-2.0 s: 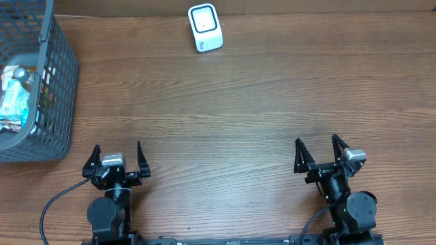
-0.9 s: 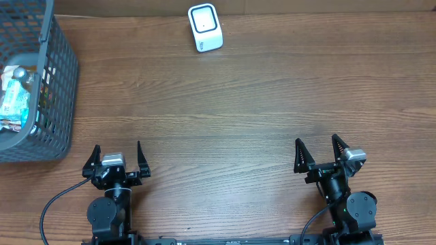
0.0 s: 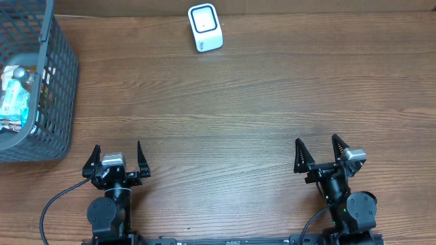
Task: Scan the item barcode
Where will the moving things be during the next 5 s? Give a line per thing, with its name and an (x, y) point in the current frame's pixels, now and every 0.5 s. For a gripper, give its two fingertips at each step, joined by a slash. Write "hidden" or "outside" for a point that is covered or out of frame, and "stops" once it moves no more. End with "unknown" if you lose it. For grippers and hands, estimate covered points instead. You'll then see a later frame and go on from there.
robot's left gripper: (100, 146)/(138, 142) (100, 146)/(138, 142) (100, 146)/(138, 142) (100, 146)/(138, 142) (93, 137)/(134, 134) (55, 161)/(125, 166) outside/(88, 128) outside outside outside/(16, 11) outside

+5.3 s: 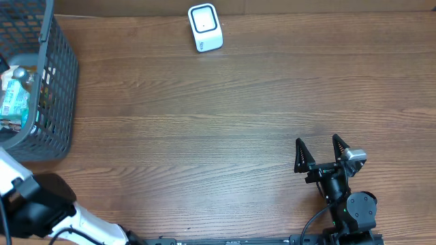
yellow bottle with silver cap: (27, 80) (27, 80) hidden hidden hidden hidden (18, 65) (76, 63) (133, 61) (168, 60) hidden
robot's left gripper: outside/(3, 59) outside/(29, 71) (18, 91)/(46, 79) (27, 83)/(42, 78) (25, 84)/(45, 76) (31, 84)/(45, 78) (2, 59)/(16, 53) outside (85, 37)/(102, 35) (202, 67)/(215, 68) (263, 96)/(275, 98)

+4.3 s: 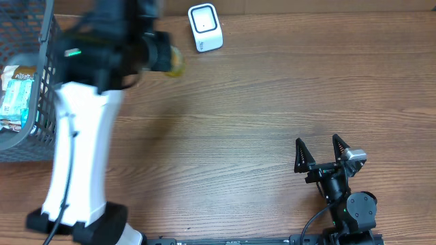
robot's left gripper: (162, 52)/(176, 52) (242, 86)/(254, 87) (276, 106)/(287, 109) (280, 105)/(291, 107) (280, 107)/(291, 109) (279, 111)/(290, 112) (279, 115)/(290, 117) (270, 116)/(295, 119) (274, 113)/(298, 117) (280, 116)/(293, 119) (281, 117)/(294, 119)

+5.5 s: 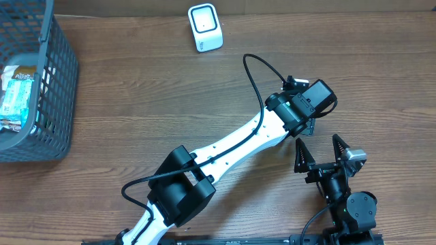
robot's left gripper: (277, 116)/(303, 119) (282, 114)/(301, 118) (280, 101)/(314, 110) (225, 40)/(265, 43) (23, 29)/outside outside outside/(3, 91) outside/(21, 96) outside/(29, 97) (4, 124)/(34, 98) (14, 128)/(43, 104)

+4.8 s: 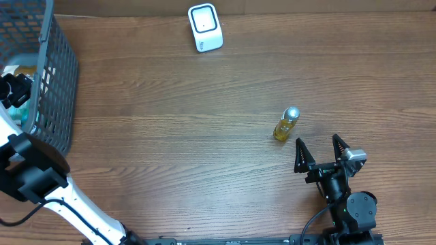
small jar with green lid: hidden hidden hidden hidden (42, 118) (30, 101) (10, 73) (63, 57) (157, 73) (216, 110) (234, 133)
robot's left gripper: (8, 126)/(37, 100) (19, 130)/(48, 106) (23, 131)/(50, 108) (31, 132)/(55, 112) (35, 129)/(53, 114) (28, 120)/(45, 104) outside (50, 57)/(75, 42) (152, 68)/(179, 65) (214, 108)/(237, 108) (222, 136)/(242, 131)

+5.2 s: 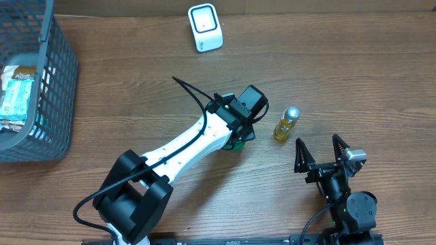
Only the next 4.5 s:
small jar with green lid: (234, 137) (234, 138) (234, 137) (234, 137) (234, 137) hidden hidden hidden (240, 124) (240, 124)
robot's left gripper: (222, 136)/(243, 130) (220, 136)/(247, 128) (219, 122)/(253, 119) (216, 129)/(249, 130) (223, 138)/(247, 141) (229, 131)/(248, 134) (228, 126)/(248, 129) (219, 125)/(250, 131) (177, 55)/(216, 55) (31, 60)/(70, 36)

